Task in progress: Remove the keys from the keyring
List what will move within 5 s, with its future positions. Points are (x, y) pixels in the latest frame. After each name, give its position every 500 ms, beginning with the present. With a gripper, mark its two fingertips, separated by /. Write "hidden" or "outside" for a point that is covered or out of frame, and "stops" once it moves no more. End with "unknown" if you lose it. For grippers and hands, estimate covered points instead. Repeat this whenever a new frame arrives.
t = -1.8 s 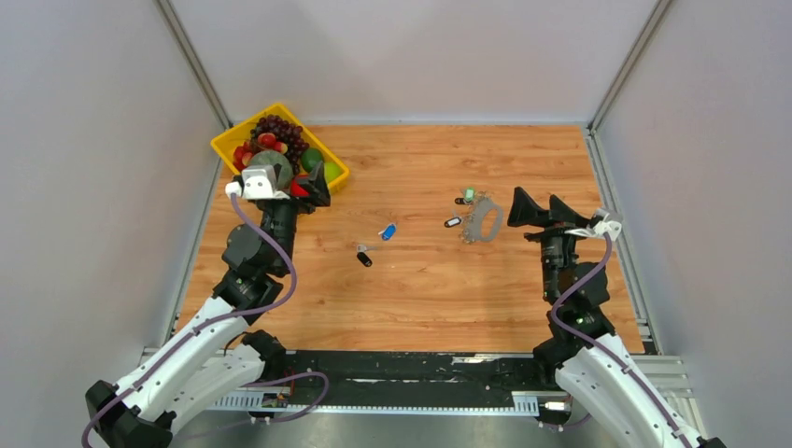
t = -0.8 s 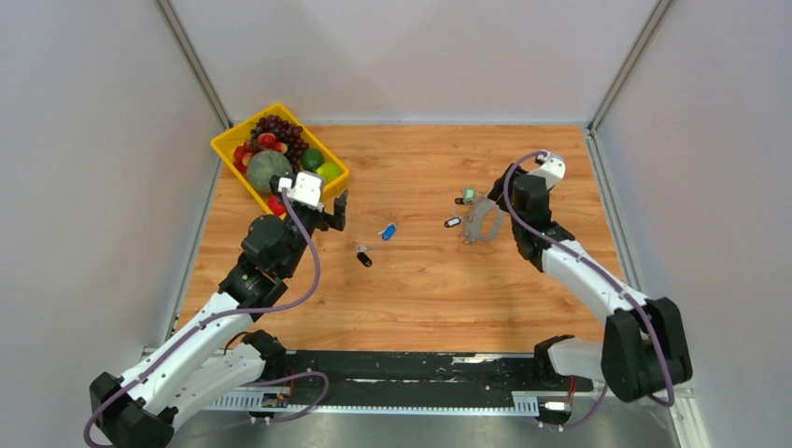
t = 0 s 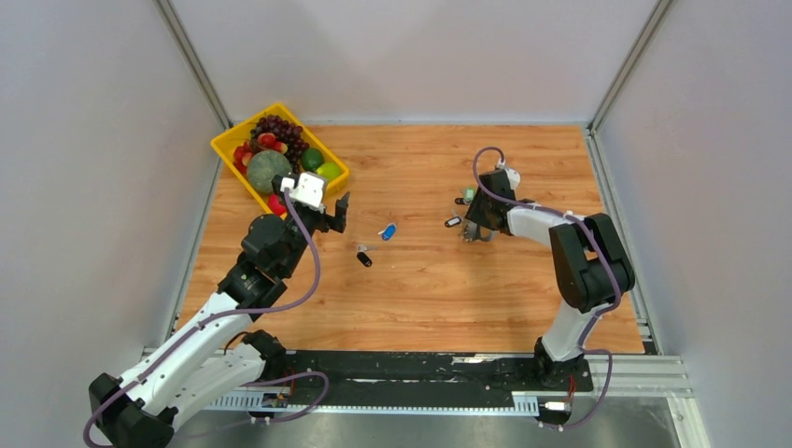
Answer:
large metal keyring with tagged keys: (480, 219) (480, 219) (467, 218) (455, 216) (435, 215) (424, 221) (421, 228) (414, 230) (408, 232) (401, 236) (395, 241)
robot's left gripper: (309, 177)/(347, 192) (309, 177)/(347, 192) (310, 177)/(347, 192) (311, 177)/(348, 193) (328, 183)/(361, 206) (343, 189)/(372, 216) (369, 201)/(389, 236) (389, 220)/(398, 250) (394, 227)/(400, 251) (395, 230)/(399, 248) (397, 239)/(397, 239)
robot's right gripper: (471, 214)/(481, 219) (469, 208)/(478, 213) (470, 208)/(470, 208) (470, 195)/(470, 195) (443, 197)/(443, 197) (436, 200)/(436, 200) (431, 208)/(431, 208) (426, 205)/(426, 205) (416, 207)/(416, 207) (401, 213)/(401, 213) (403, 204)/(403, 204)

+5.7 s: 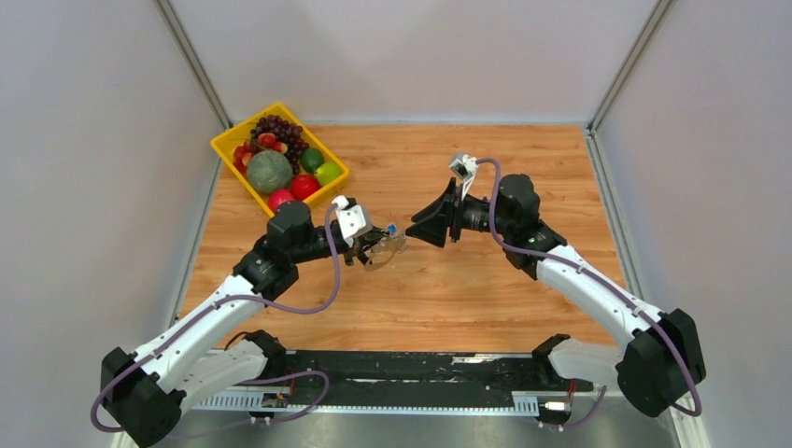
large metal keyring with tagged keys: (385, 250) (385, 257) (385, 263) (391, 267) (400, 266) (401, 265) (405, 271) (410, 274) stops
robot's left gripper: (390, 235)/(390, 235) (393, 242)/(393, 242) (397, 252)/(397, 252) (393, 253)/(393, 253) (383, 253)/(383, 253) (380, 245)/(380, 245) (387, 251)/(387, 251) stops
robot's right gripper: (406, 229)/(412, 217) (400, 242)/(406, 226) (395, 257)/(396, 241) (394, 267)/(392, 254) (394, 274)/(392, 257) (394, 270)/(393, 259) (395, 265)/(394, 255) (394, 265)/(393, 259) (392, 264)/(392, 264) stops

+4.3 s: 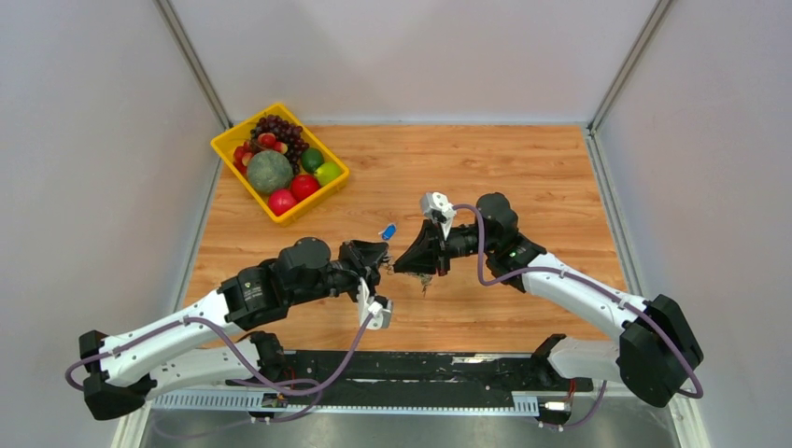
large metal keyring with tagged keys: (410, 272) (410, 274) (411, 276) (413, 285) (414, 292) (412, 286) (413, 284) (413, 281) (410, 278) stops
robot's left gripper: (388, 248)/(387, 251) (387, 248)/(387, 248) (387, 250)/(387, 250) (395, 263)/(395, 263) (401, 272)/(401, 272) (395, 265)/(395, 265) (391, 257)/(391, 257) stops
robot's right gripper: (393, 267)/(393, 267) (393, 267)/(393, 267) (395, 269)/(395, 269) (395, 279)/(395, 279) (398, 287)/(398, 287) (394, 281)/(394, 281) (394, 279)/(394, 279) (394, 275)/(394, 275) (392, 268)/(392, 268) (392, 270)/(394, 259) (390, 273)/(393, 249)

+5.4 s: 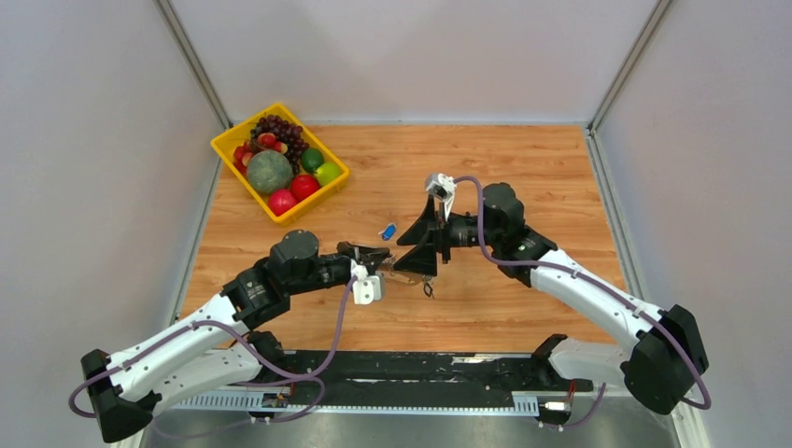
large metal keyring with tagged keys: (406, 274) (402, 258) (397, 243) (407, 244) (404, 239) (405, 236) (403, 243) (406, 246) (414, 243) (411, 238) (409, 228)
robot's left gripper: (389, 252)/(389, 252) (390, 233)/(390, 233) (394, 231)/(394, 231) (401, 233)/(401, 233) (401, 233)/(401, 233) (401, 233)/(401, 233) (386, 241)/(386, 241) (394, 241)/(394, 241) (405, 244)/(405, 244) (390, 241)/(397, 249) (372, 239)/(389, 262)
robot's right gripper: (394, 264)/(397, 242) (412, 250)/(426, 231) (417, 255)/(432, 240) (394, 277)/(410, 250) (395, 256)/(409, 245) (419, 244)/(423, 241) (411, 251)/(422, 241) (413, 253)/(427, 241) (421, 242)/(422, 242) (423, 240)/(423, 240) (417, 232)/(417, 231)

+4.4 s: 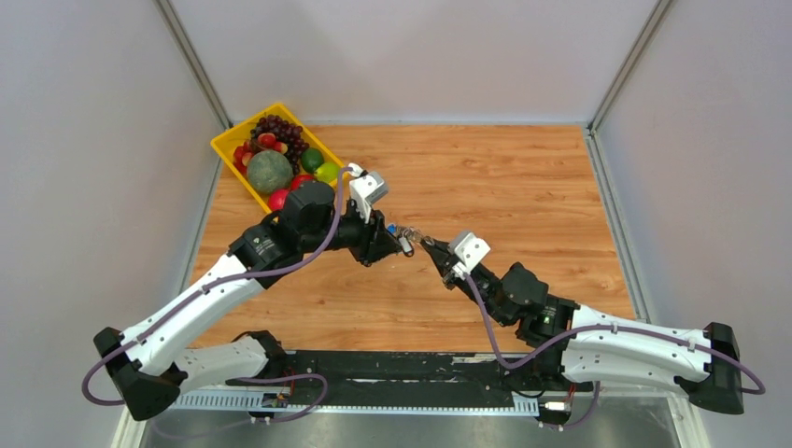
large metal keyring with tagged keys: (411, 239) (409, 229) (406, 222) (404, 223) (405, 223) (400, 228) (392, 236) (393, 245) (397, 257) (387, 258) (386, 259)
robot's left gripper: (395, 239)/(401, 246) (373, 238)/(390, 259) (375, 232)/(390, 263) (383, 225)/(396, 256) (395, 234)/(401, 258) (397, 243)/(397, 243) (383, 234)/(383, 234) (372, 234)/(372, 234) (378, 247)/(378, 247) (378, 249)/(378, 249) (378, 239)/(378, 239)
robot's right gripper: (423, 241)/(423, 241) (418, 233)/(418, 233) (411, 230)/(411, 229) (412, 232)/(412, 232) (412, 233)/(412, 232) (412, 232)/(412, 232) (418, 257)/(424, 246) (424, 279)/(436, 258) (431, 204)/(446, 191) (401, 208)/(407, 200) (405, 248)/(409, 240)

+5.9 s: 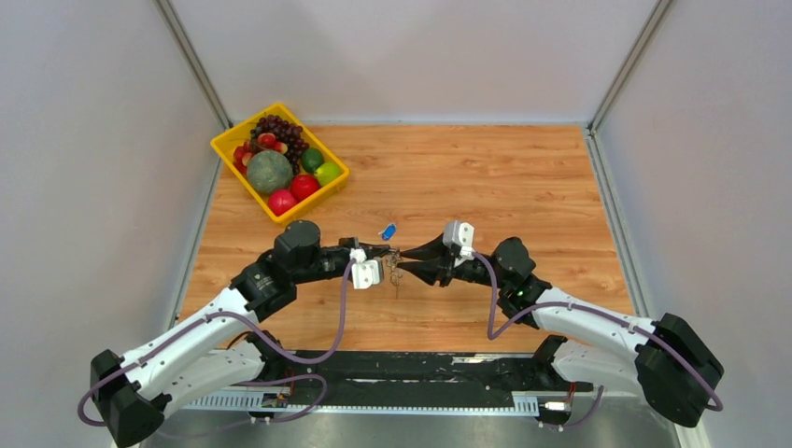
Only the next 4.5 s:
large metal keyring with tagged keys: (394, 265) (404, 265) (415, 266) (425, 266) (424, 265) (415, 268) (406, 263) (396, 257) (389, 256) (392, 262)
robot's left gripper: (389, 250)/(389, 250) (389, 251)/(389, 251) (391, 251)/(391, 251) (399, 261)/(399, 261) (396, 255)/(396, 255) (389, 245)/(389, 245) (385, 244)/(385, 244) (378, 235)/(378, 235) (380, 237)/(380, 237) (383, 241)/(383, 241)
robot's right gripper: (397, 262)/(399, 253) (398, 257)/(398, 257) (416, 254)/(416, 254) (421, 256)/(421, 256) (422, 255)/(422, 255) (411, 260)/(411, 260) (394, 266)/(394, 266) (394, 266)/(394, 266) (400, 262)/(403, 253) (395, 268)/(399, 257)

